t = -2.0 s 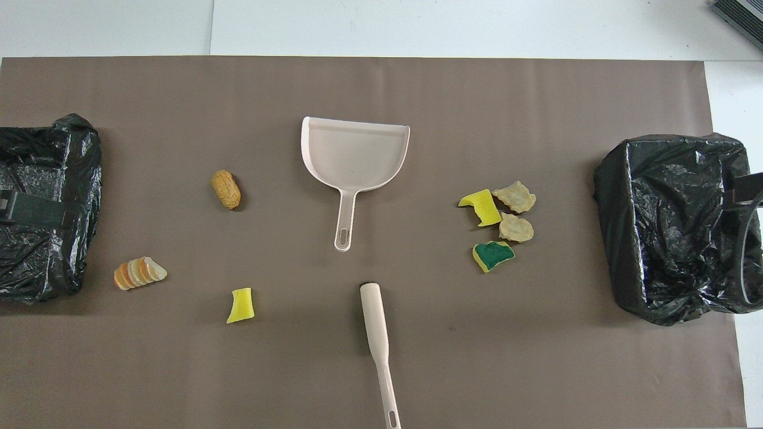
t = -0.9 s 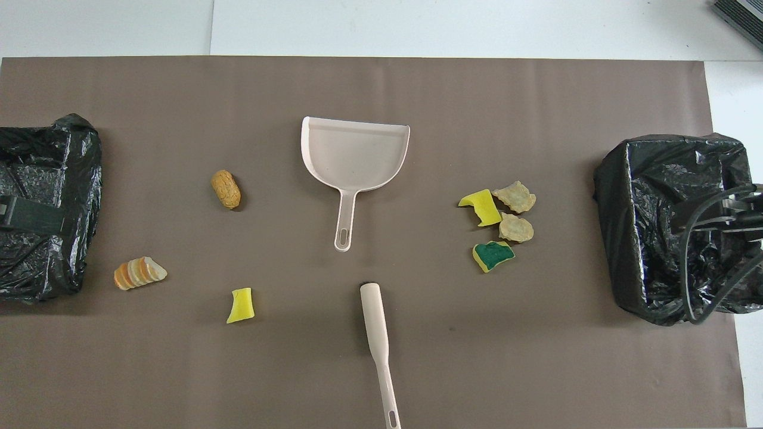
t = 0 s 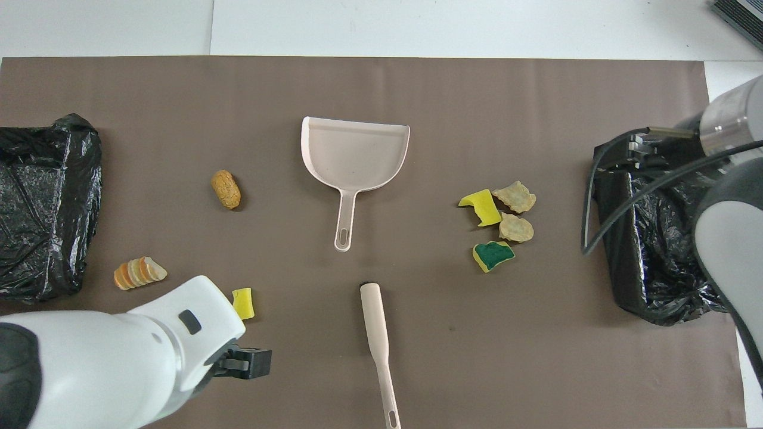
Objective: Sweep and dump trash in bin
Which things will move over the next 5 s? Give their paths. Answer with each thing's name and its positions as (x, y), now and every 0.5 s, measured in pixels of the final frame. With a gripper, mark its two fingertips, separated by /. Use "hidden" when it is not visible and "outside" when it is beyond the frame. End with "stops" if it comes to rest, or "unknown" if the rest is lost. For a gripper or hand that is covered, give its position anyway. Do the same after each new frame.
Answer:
beige dustpan: (354, 164) (354, 164) (354, 164) (354, 164) (354, 164) (354, 164) (355, 159) (359, 143) (369, 191) (368, 230) (374, 251)
beige hand brush: (379, 350) (379, 350) (379, 350) (379, 350) (382, 350) (368, 349) (306, 340) (223, 318) (142, 287) (130, 291) (159, 303)
striped croissant piece: (139, 273) (139, 273) (139, 273) (139, 273) (139, 273) (139, 273) (139, 273) (139, 273) hidden (154, 275) (177, 278)
robot's left gripper: (253, 354)/(188, 349) (362, 385)/(305, 384) (403, 390)/(355, 390) (409, 386)/(365, 387) (393, 386)/(380, 386) (371, 394)/(358, 392) (302, 389)/(288, 386) (232, 355)/(216, 355) (156, 319)/(141, 322) (125, 321)/(112, 326) (154, 335)/(140, 339)
robot's right gripper: (657, 177)/(593, 167) (485, 148)/(437, 128) (393, 191)/(349, 172) (371, 210)/(327, 197) (369, 216)/(326, 210) (363, 220)/(337, 217) (359, 215)/(344, 214) (395, 189)/(380, 194) (434, 224)/(424, 237) (444, 244)/(442, 260) (443, 263)/(439, 279)

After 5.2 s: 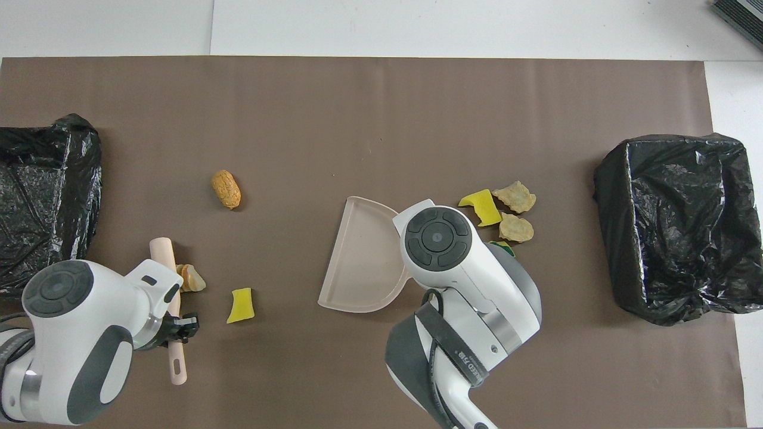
beige dustpan: (376, 259) (378, 259) (383, 262) (387, 263) (392, 264) (397, 265) (401, 264) (401, 263) (404, 260) (411, 255) (401, 257)
beige hand brush: (169, 307) (248, 307) (257, 325) (258, 340) (296, 322) (337, 306) (361, 305) (335, 276) (242, 214) (170, 169) (187, 189)
striped croissant piece: (185, 279) (262, 285) (282, 286) (281, 286) (311, 271) (346, 257) (373, 255) (393, 253) (394, 249) (399, 245) (391, 249)
small yellow sponge piece: (241, 306) (269, 314) (283, 318) (283, 319) (328, 307) (372, 295) (381, 295) (383, 295) (384, 291) (388, 286) (379, 289)
robot's left gripper: (183, 336)/(169, 340) (276, 339)/(263, 343) (271, 337)/(258, 344) (283, 373)/(272, 383) (320, 328)/(308, 334) (351, 333)/(339, 336) (377, 335)/(364, 336) (357, 308)/(343, 310) (251, 250)/(238, 252) (163, 196)/(150, 194) (185, 221)/(173, 218)
robot's right gripper: (444, 267)/(439, 282) (447, 267)/(443, 283) (450, 264)/(447, 280) (454, 258)/(453, 273) (459, 256)/(458, 271) (464, 258)/(463, 273) (465, 259)/(464, 275) (469, 259)/(467, 274) (476, 256)/(474, 271) (477, 254)/(475, 269) (469, 255)/(468, 270)

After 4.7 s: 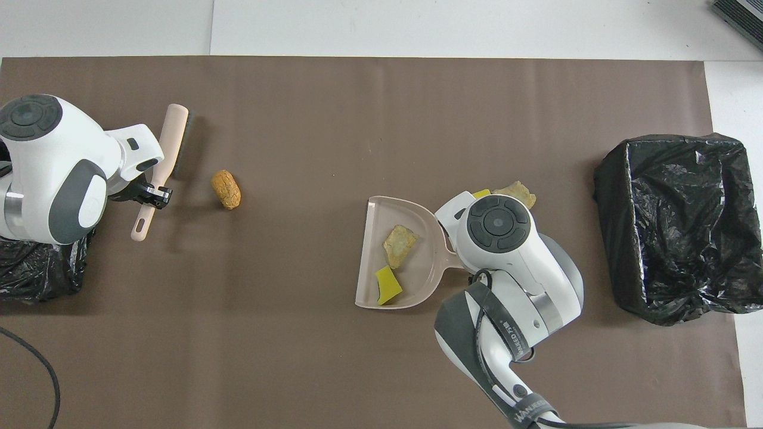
beige dustpan: (410, 254) (393, 260) (393, 260) (393, 260) (393, 260) (396, 258) (437, 246) (567, 230) (691, 215) (739, 217) (762, 220)
beige hand brush: (161, 169) (212, 208) (298, 252) (336, 287) (335, 285) (294, 287) (327, 353) (334, 360) (341, 367) stops
golden bread nugget: (227, 189) (245, 203) (321, 245) (370, 290) (369, 289) (365, 284) (406, 271) (533, 256) (655, 242) (716, 250) (708, 254)
striped croissant piece: (399, 245) (383, 251) (383, 251) (397, 253) (401, 253) (405, 251) (447, 239) (575, 224) (697, 211) (741, 213) (739, 224)
small yellow sponge piece: (387, 285) (372, 292) (372, 292) (386, 293) (389, 293) (391, 290) (432, 281) (560, 269) (680, 257) hidden (742, 268)
robot's left gripper: (161, 205)/(149, 202) (205, 239)/(193, 235) (292, 283)/(280, 279) (332, 317)/(320, 313) (331, 315)/(317, 312) (294, 321)/(278, 320) (334, 398)/(319, 397) (348, 411)/(334, 412) (352, 410)/(338, 411) (353, 409)/(339, 411) (368, 397)/(328, 399)
robot's right gripper: (476, 254)/(474, 269) (461, 259)/(459, 274) (460, 259)/(459, 274) (460, 259)/(459, 274) (460, 259)/(459, 274) (463, 258)/(461, 273) (506, 249)/(505, 264) (613, 226)/(611, 244) outside outside outside

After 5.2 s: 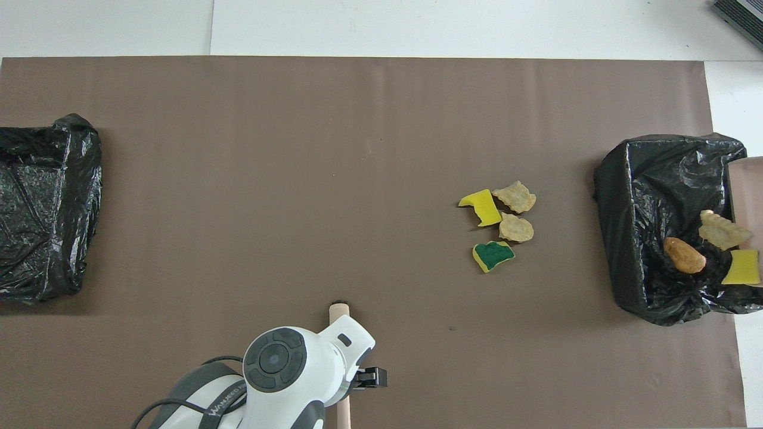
beige dustpan: (762, 222) (762, 221) (761, 199) (635, 139) (483, 134) (383, 160) (342, 184) (331, 187) stops
striped croissant piece: (722, 231) (657, 214) (657, 214) (657, 214) hidden (657, 214) stops
small yellow sponge piece: (742, 268) (724, 244) stops
robot's left gripper: (373, 381)/(328, 384) (323, 296)/(270, 298) (222, 220)/(164, 221) (111, 195)/(44, 194) (80, 205)/(11, 206) (64, 216)/outside (52, 218)/outside (49, 218)/outside (51, 217)/outside (150, 189)/(83, 186) (284, 207)/(230, 204)
robot's right gripper: outside outside outside (710, 198)/(692, 212) (505, 205)/(487, 208) (392, 224)/(376, 224) (350, 243)/(334, 244) (343, 244)/(322, 244) (367, 264)/(318, 264) (367, 359)/(316, 363) (369, 417)/(321, 422)

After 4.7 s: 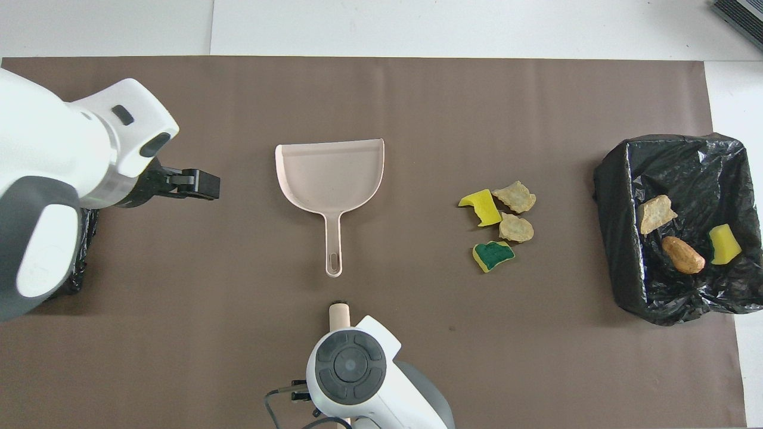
beige dustpan: (331, 187) (331, 187) (331, 187) (331, 187) (332, 179) (302, 198) (306, 214) (348, 239) (361, 249) (364, 254) (365, 260)
beige hand brush: (341, 367) (341, 367) (341, 367) (341, 367) (339, 366) (392, 358) (497, 296) (562, 229) (544, 227) (497, 243) (440, 259)
jagged yellow sponge scrap: (482, 207) (482, 207) (482, 207) (482, 207) (482, 207) (482, 207) (482, 207) (482, 207) (471, 213) (439, 223) (384, 235)
pale jagged bread scrap: (515, 197) (515, 197) (515, 197) (515, 197) (515, 197) (515, 197) (515, 197) (515, 197) (501, 204) (468, 215) (409, 229)
pale rounded bread scrap: (515, 228) (515, 228) (515, 228) (515, 228) (515, 228) (515, 228) (515, 228) (515, 228) (505, 234) (474, 243) (417, 260)
green and yellow sponge piece: (492, 255) (492, 255) (492, 255) (492, 255) (492, 255) (492, 255) (492, 255) (492, 255) (487, 260) (473, 269) (457, 280)
robot's left gripper: (209, 192)/(147, 189) (314, 215)/(264, 213) (349, 226)/(305, 223) (341, 226)/(312, 223) (331, 221)/(316, 217) (269, 235)/(257, 224) (264, 232)/(257, 217) (308, 256)/(305, 241) (313, 261)/(310, 246) (317, 272)/(314, 257) (314, 279)/(310, 264)
robot's right gripper: (364, 386)/(313, 391) (373, 425)/outside (372, 427)/outside (357, 427)/outside (348, 423)/(335, 424) (394, 425)/(380, 425) (519, 349)/(504, 350) (602, 256)/(587, 261) (574, 260)/(561, 265) (517, 284)/(505, 287) (450, 304)/(439, 306)

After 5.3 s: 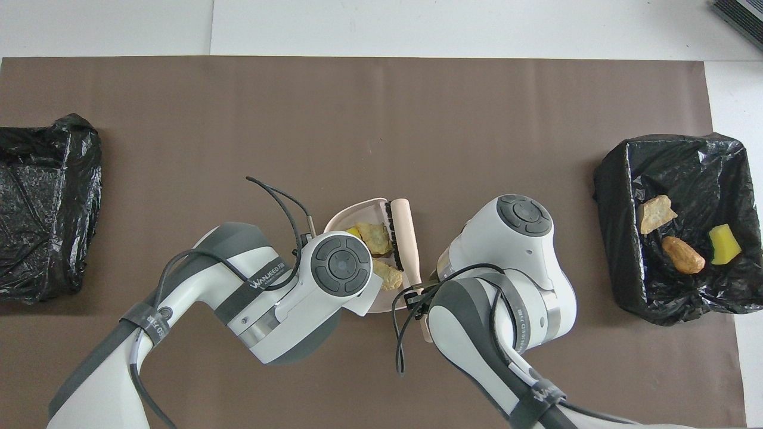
beige dustpan: (365, 260) (365, 260) (362, 274) (362, 281) (362, 281) (360, 273) (360, 270) (357, 266) stops
beige hand brush: (412, 267) (496, 265) (498, 297) (436, 302) (411, 303) (427, 305) (428, 309) (426, 321) (410, 337) (401, 356) (395, 374)
jagged yellow sponge scrap: (355, 241) (353, 242) (348, 255) (347, 263) (341, 258) (348, 255) (348, 254) (346, 249) (345, 248) (341, 242) (342, 240)
pale jagged bread scrap: (374, 237) (373, 237) (373, 252) (374, 260) (365, 251) (370, 244) (368, 243) (366, 239) (366, 238) (364, 234) (364, 230)
pale rounded bread scrap: (386, 274) (386, 272) (386, 287) (386, 294) hidden (366, 284) (366, 283) (363, 279) (359, 276) (353, 271) (353, 268)
green and yellow sponge piece: hidden (457, 280) (456, 280) (412, 281) (386, 279) (394, 279) (396, 286) (393, 295) (379, 300) (366, 300) (367, 302)
robot's left gripper: (314, 279)/(310, 263) (314, 279)/(310, 264) (313, 292)/(309, 277) (312, 300)/(309, 285) (310, 299)/(307, 284) (309, 291)/(306, 275) (308, 289)/(305, 274) (306, 285)/(303, 270) (306, 284)/(303, 269) stops
robot's right gripper: (429, 311)/(417, 313) (515, 314)/(502, 316) (525, 342)/(512, 346) (450, 346)/(439, 348) (422, 349)/(410, 351) (442, 354)/(429, 356) (445, 360)/(433, 363) (446, 368)/(434, 371) (428, 387)/(416, 390) (420, 417)/(407, 420) outside

